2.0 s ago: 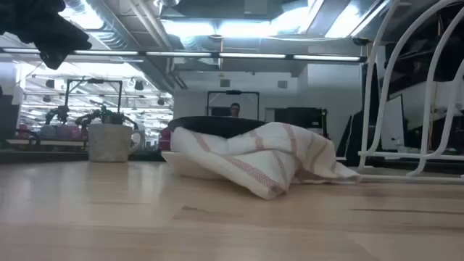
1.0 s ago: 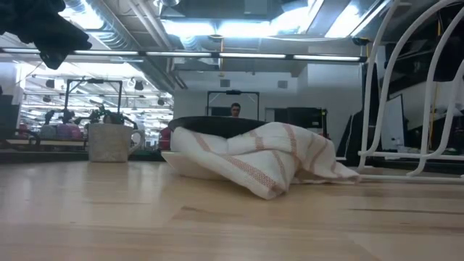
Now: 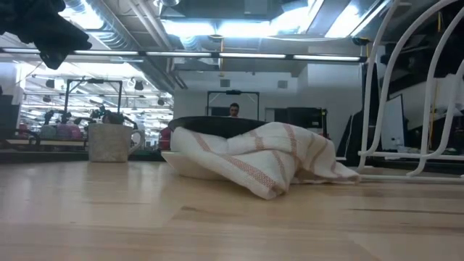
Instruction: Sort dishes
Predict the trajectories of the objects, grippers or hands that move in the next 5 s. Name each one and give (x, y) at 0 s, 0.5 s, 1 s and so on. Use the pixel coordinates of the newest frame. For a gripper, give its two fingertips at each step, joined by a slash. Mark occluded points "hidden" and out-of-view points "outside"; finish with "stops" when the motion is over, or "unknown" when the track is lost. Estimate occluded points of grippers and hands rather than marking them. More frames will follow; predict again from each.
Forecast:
robot's left gripper: (91, 48)/(89, 42) (91, 48)/(89, 42) (91, 48)/(89, 42) (91, 48)/(89, 42) (92, 48)/(89, 41) (98, 29)/(95, 21) (99, 25)/(96, 17) stops
robot's right gripper: (388, 56)/(384, 56) (382, 30)/(380, 30) (377, 4)/(371, 8) (334, 2)/(329, 4) (274, 10)/(268, 13) (249, 36)/(243, 46) (233, 72)/(231, 82) (236, 81)/(236, 86) (239, 115)/(240, 118) (240, 136)/(242, 134) (240, 144)/(242, 140)

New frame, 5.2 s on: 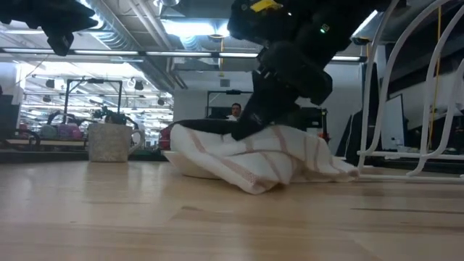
black plate: (239, 133) (236, 121) (234, 115) (227, 107) (223, 101) (223, 100) (222, 99) (220, 99) (220, 98) (218, 95) (224, 91)
white towel with red stripes: (261, 157) (260, 143) (260, 136) (253, 126) (247, 119) (246, 119) (246, 119) (244, 118) (244, 118) (242, 119) (248, 133)
robot's left gripper: (99, 26)/(96, 18) (99, 25)/(96, 18) (114, 25)/(110, 16) (113, 46)/(108, 38) (108, 32)/(102, 23) (109, 15)/(98, 2) (133, 42)/(114, 25) (164, 40)/(142, 33) (190, 92)/(171, 95) (194, 106)/(190, 108) (194, 98)/(192, 100)
robot's right gripper: (236, 135)/(236, 133) (232, 100)/(232, 100) (233, 100)/(233, 100) (223, 74)/(222, 74) (215, 66)/(215, 66) (215, 66)/(215, 66) (213, 64)/(213, 64) (210, 62)/(210, 62) (209, 61)/(209, 62) (208, 59)/(208, 60) (208, 58)/(208, 60)

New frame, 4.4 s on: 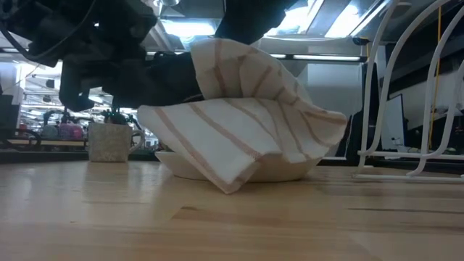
black plate: (217, 96) (223, 92) (229, 87) (226, 69) (221, 47) hidden hidden hidden hidden hidden hidden
white towel with red stripes: (241, 117) (247, 131) (252, 144) (256, 152) (259, 159) (260, 160) (260, 160) (260, 160) (260, 160) (258, 160) (255, 160)
robot's left gripper: (195, 105)/(188, 109) (193, 101)/(191, 102) (205, 79)/(203, 79) (220, 17)/(219, 16) outside outside outside outside outside outside outside
robot's right gripper: (206, 58)/(206, 59) (208, 58)/(208, 60) (201, 8)/(200, 12) outside outside outside outside outside (415, 22)/(400, 17) (454, 30)/(433, 26) (454, 9)/(433, 4)

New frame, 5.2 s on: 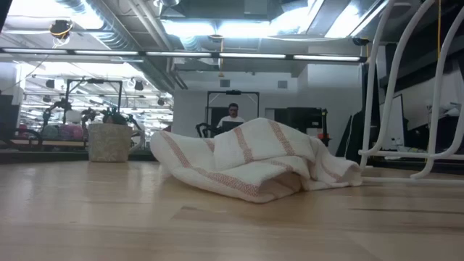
white wire dish rack: (427, 94) (426, 96) (426, 95) (433, 94) (436, 94) (436, 94) (428, 95) (420, 95) (412, 94) (417, 94) (424, 94)

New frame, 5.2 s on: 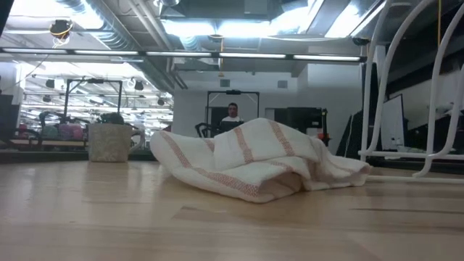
black plate: hidden hidden hidden hidden hidden (376, 2) (350, 46) (353, 86) (359, 90) (365, 95) (370, 95)
white towel with red stripes: (257, 160) (257, 160) (257, 160) (254, 158) (245, 156) (233, 155) stops
white wire dish rack: (426, 94) (426, 94) (420, 96) (405, 105) (388, 113) (373, 113) (373, 113) (365, 115) (367, 114) (370, 113) (376, 113)
robot's left gripper: outside outside outside outside outside outside outside (346, 28)/(353, 21) (337, 37)/(359, 18) outside outside

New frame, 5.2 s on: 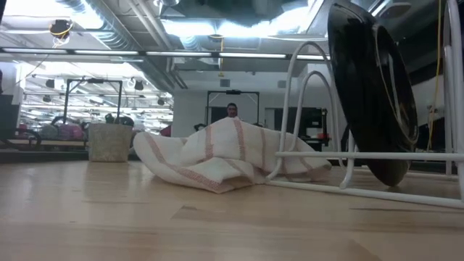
black plate: (373, 94) (391, 88) (408, 86) stops
crumpled white napkin: hidden hidden hidden hidden hidden hidden hidden hidden hidden (244, 51) (276, 7)
robot's left gripper: (248, 30)/(255, 26) (217, 66)/(216, 71) (204, 97)/(202, 103) (205, 126)/(201, 132) (209, 139)/(201, 146) (208, 143)/(199, 151) (213, 156)/(204, 163) (214, 152)/(213, 153) (218, 125)/(218, 125) (228, 56)/(228, 56) outside

